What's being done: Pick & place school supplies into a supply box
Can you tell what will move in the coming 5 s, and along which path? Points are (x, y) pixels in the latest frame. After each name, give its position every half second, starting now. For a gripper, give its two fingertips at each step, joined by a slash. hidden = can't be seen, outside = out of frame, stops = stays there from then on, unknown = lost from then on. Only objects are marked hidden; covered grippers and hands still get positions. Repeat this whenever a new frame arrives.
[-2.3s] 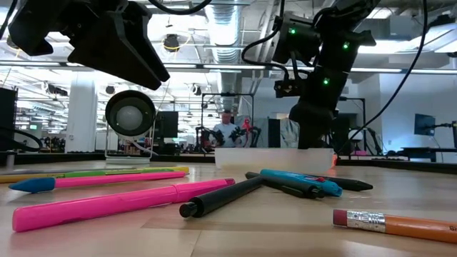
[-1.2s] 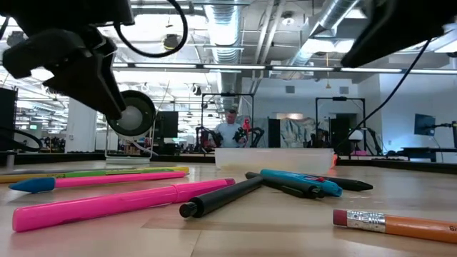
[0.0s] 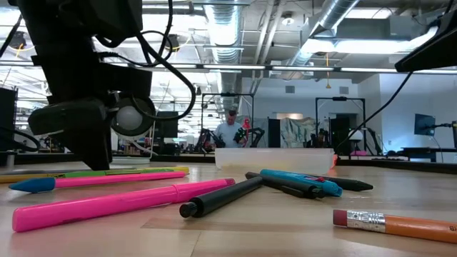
gray pencil: (43, 171) (43, 171) (43, 171) (56, 172) (85, 170) (115, 166) (139, 149) (171, 132) (214, 114) (251, 103) (258, 115)
robot's left gripper: (105, 163)/(100, 175) (84, 170)/(77, 181) (69, 178)/(63, 184) (76, 179)/(76, 180) (99, 172)/(99, 173) (118, 166)/(118, 167) (132, 157)/(132, 157) (186, 125)/(186, 126) (234, 109)/(234, 109) (253, 101)/(253, 102) (264, 121)/(265, 122)

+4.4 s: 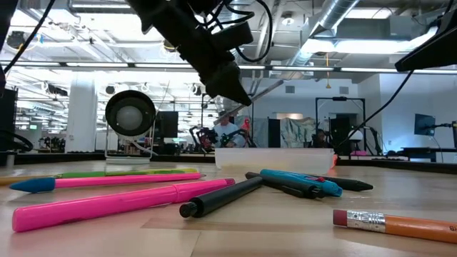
gray pencil: (249, 101) (256, 112) (264, 124) hidden hidden hidden hidden hidden hidden hidden hidden
orange pencil: (418, 228) (418, 228) (418, 228) (418, 228) (418, 228) (418, 228) (418, 228) (419, 223) (421, 215) (427, 208) (432, 201)
robot's left gripper: (249, 102)/(249, 102) (264, 118)/(264, 118) (264, 122)/(265, 123) (265, 119)/(267, 125) (265, 119)/(268, 125) (232, 98)/(231, 105) (153, 79)/(149, 88) (137, 68)/(134, 75) (137, 69)/(134, 75) (135, 68)/(132, 75) (133, 69)/(130, 76)
robot's right gripper: (406, 67)/(398, 68) (406, 67)/(398, 68) (404, 68)/(397, 69) (404, 68)/(397, 69) (404, 67)/(397, 68) (438, 51)/(418, 61) outside outside outside outside outside

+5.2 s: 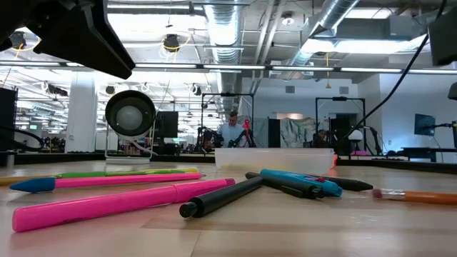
orange pencil: (434, 198) (439, 194) (439, 194) (439, 194) (436, 183) (433, 150) (407, 122) (357, 118) (319, 125) (286, 133) hidden
robot's right gripper: outside outside outside outside outside outside (420, 120)/(420, 120) (354, 118)/(354, 118) (306, 130)/(306, 130) (282, 133)/(282, 133) (278, 135)/(278, 135)

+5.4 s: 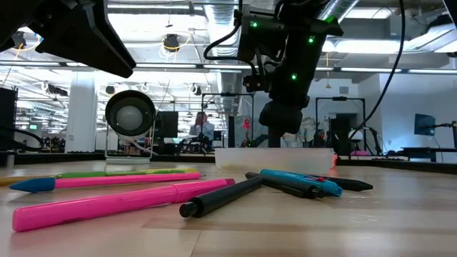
yellow wooden pencil: (49, 178) (49, 178) (49, 178) (49, 178) (49, 178) (49, 178) (52, 178) (70, 176) (113, 171) (126, 169) (119, 169)
green mechanical pencil: (119, 174) (119, 174) (119, 174) (119, 174) (119, 174) (120, 174) (123, 174) (127, 175) stops
pink pencil with blue eraser cap: (106, 181) (106, 181) (106, 181) (106, 181) (106, 181) (107, 181) (109, 181) (115, 182) stops
robot's left gripper: (134, 68)/(131, 76) (134, 68)/(131, 75) (127, 79)/(123, 86) (69, 127)/(56, 132) (44, 166)/(29, 174) (57, 169)/(43, 176) (63, 184)/(51, 190) (75, 189)/(73, 190) (108, 173)/(108, 173) (108, 172)/(108, 172) (84, 174)/(84, 174)
robot's right gripper: (276, 137)/(278, 134) (274, 136)/(276, 132) (267, 107)/(269, 102) (286, 37)/(286, 35) outside outside outside outside outside outside outside

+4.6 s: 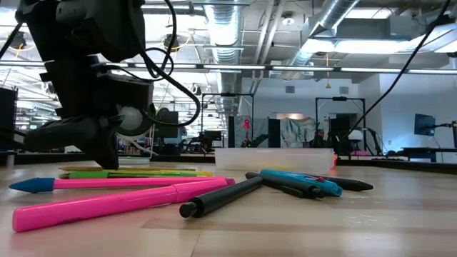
yellow wooden pencil: (127, 169) (117, 169) (106, 170) (96, 170) (99, 170) (102, 169) (100, 169) (93, 171) stops
robot's left gripper: (106, 172)/(106, 172) (84, 174)/(84, 174) (78, 180)/(74, 182) (79, 182)/(75, 184) (87, 178)/(87, 178) (91, 164)/(91, 164) (89, 165)/(89, 165) (105, 165)/(96, 175) (145, 132)/(138, 136) (166, 170)/(161, 175) (165, 173)/(163, 175)

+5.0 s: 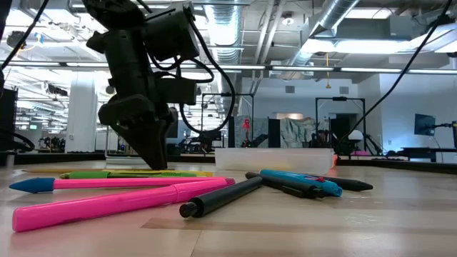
yellow wooden pencil: (96, 171) (99, 169) (88, 170) (69, 173) (69, 172) (69, 174) (69, 174) (75, 173) (86, 171) (92, 169) (92, 169)
robot's left gripper: (165, 173)/(163, 175) (155, 176)/(155, 176) (158, 159)/(158, 159) (154, 159)/(153, 160) (147, 166)/(139, 168) (144, 173)/(136, 176) (141, 182)/(136, 184) (143, 182)/(142, 183) (150, 169)/(150, 169) (150, 170)/(150, 170) (151, 166)/(146, 173)
robot's right gripper: outside outside outside/(441, 6) (447, 13)/(432, 18) (451, 13)/(435, 17) (451, 12)/(435, 16) (449, 13)/(434, 17) (449, 14)/(433, 18) (444, 16)/(430, 20) (420, 25)/(409, 28) (425, 33)/(413, 35)

